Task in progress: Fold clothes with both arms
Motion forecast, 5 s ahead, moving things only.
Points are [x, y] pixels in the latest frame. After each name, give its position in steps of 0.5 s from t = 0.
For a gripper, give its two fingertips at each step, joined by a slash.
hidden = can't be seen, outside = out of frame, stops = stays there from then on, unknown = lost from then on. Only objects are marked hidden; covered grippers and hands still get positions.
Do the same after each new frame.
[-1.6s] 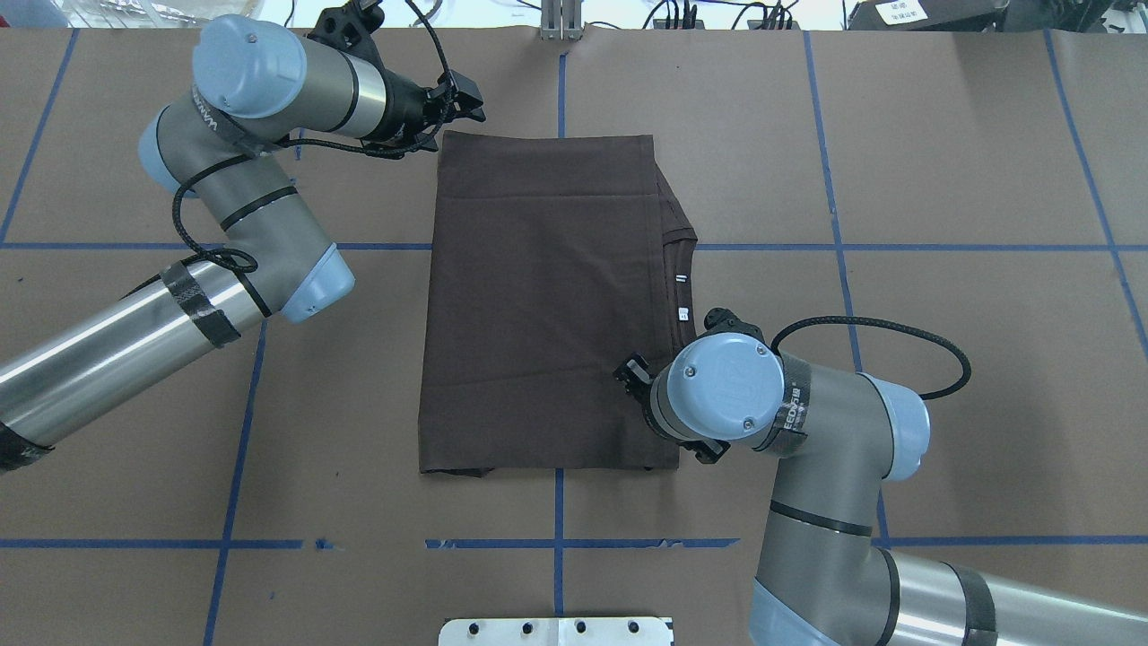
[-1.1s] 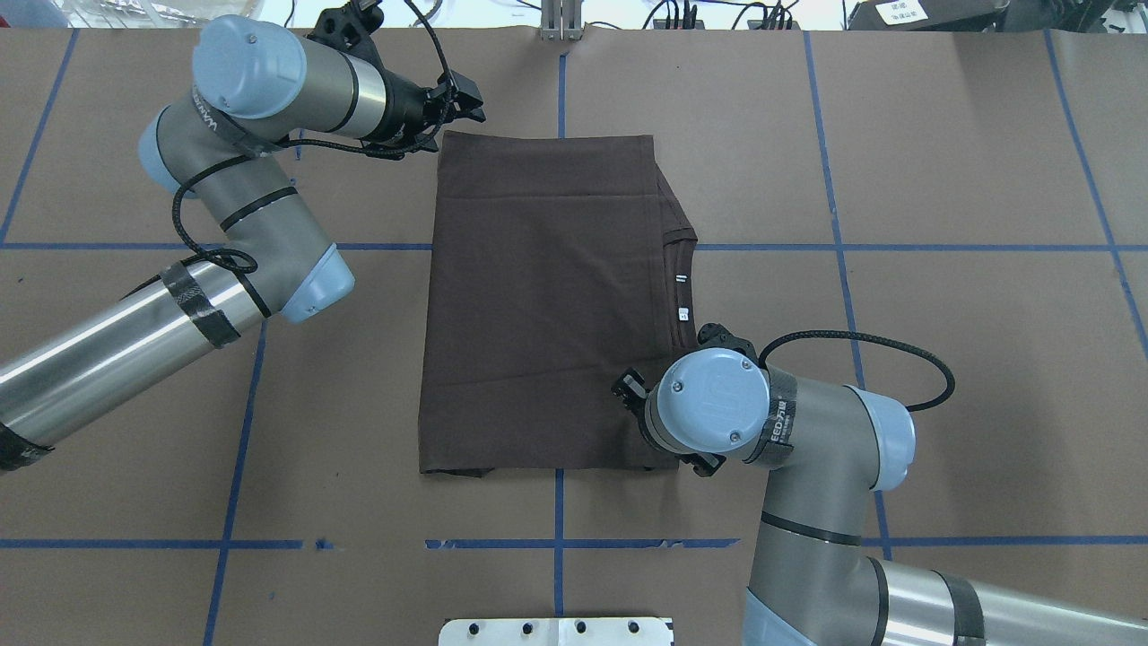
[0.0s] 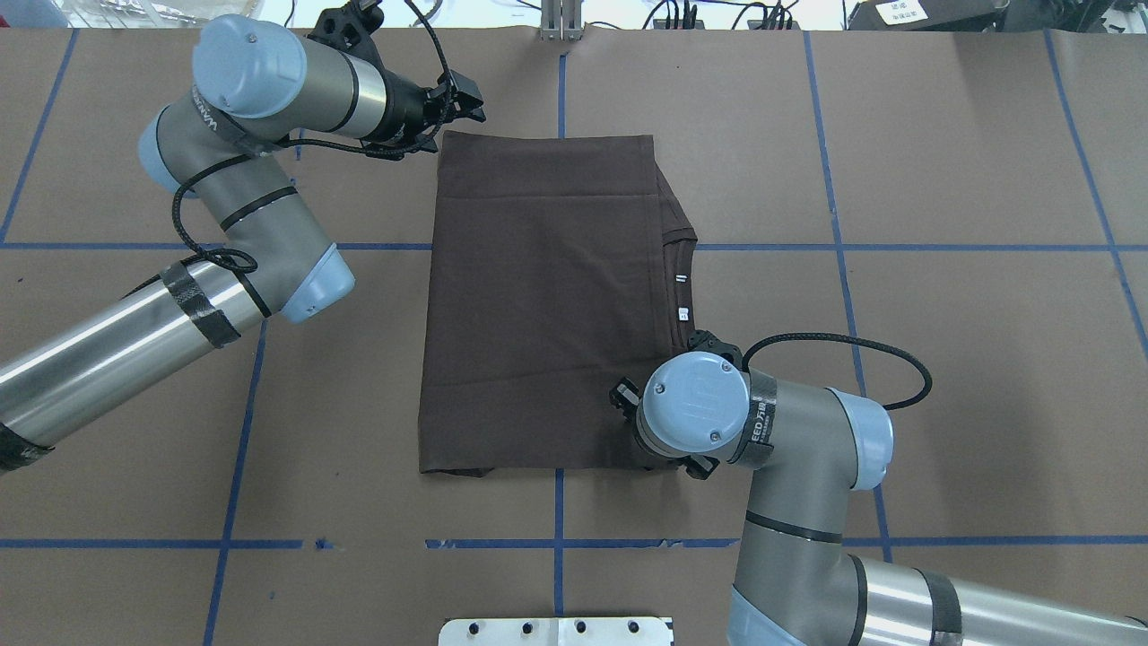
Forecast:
robot's left gripper: [436, 144]/[480, 116] [436, 144]/[480, 116] [436, 145]/[480, 117] [433, 150]/[477, 123] [433, 193]/[476, 163] [431, 365]/[475, 335] [405, 444]/[450, 418] [409, 474]/[450, 452] [418, 473]/[442, 461] [432, 465]/[433, 464] [432, 471]/[433, 470]
robot's right gripper: [635, 418]/[676, 455] [639, 427]/[670, 455] [638, 426]/[666, 450] [649, 431]/[654, 435] [645, 428]/[649, 431] [646, 427]/[649, 430] [646, 428]/[650, 431] [646, 428]/[649, 431] [645, 427]/[648, 430] [647, 428]/[651, 431] [685, 440]/[689, 443]

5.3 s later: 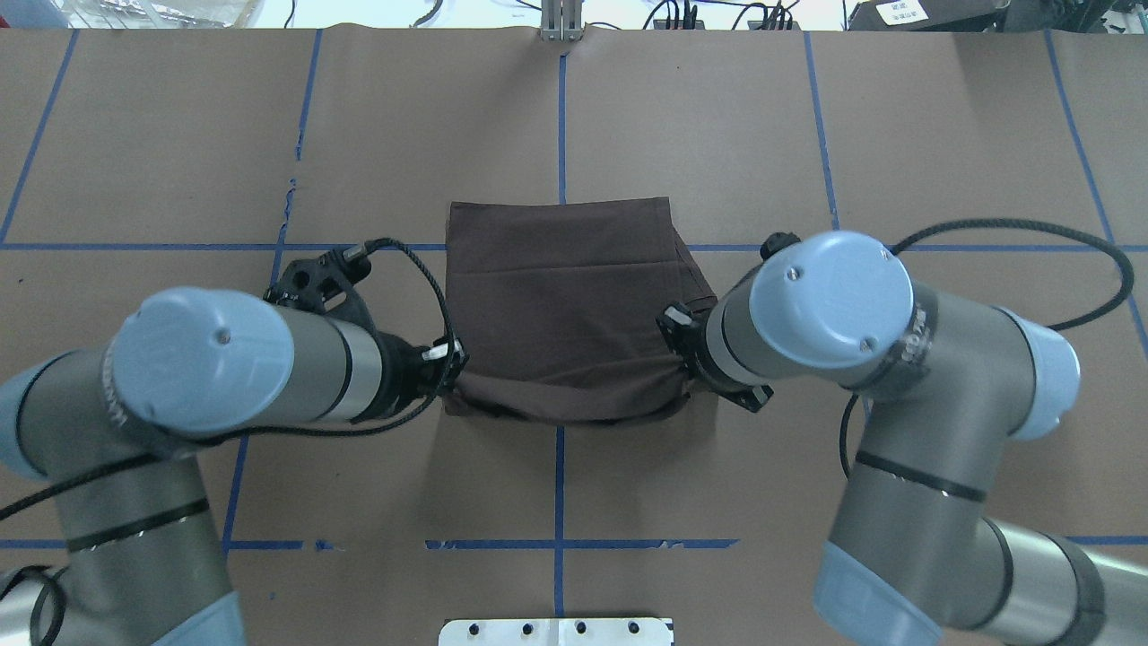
dark brown T-shirt: [570, 312] [575, 293] [570, 269] stops
robot's left gripper: [444, 384]/[445, 384] [441, 249]/[443, 248] [422, 177]/[434, 172] [338, 136]/[393, 117] [115, 91]/[177, 99] outside outside outside outside outside outside
robot's right gripper: [687, 370]/[691, 373] [655, 254]/[658, 257] [643, 165]/[656, 175] [659, 87]/[711, 122] [840, 64]/[899, 97] [1073, 76]/outside outside [1146, 231]/outside outside outside outside

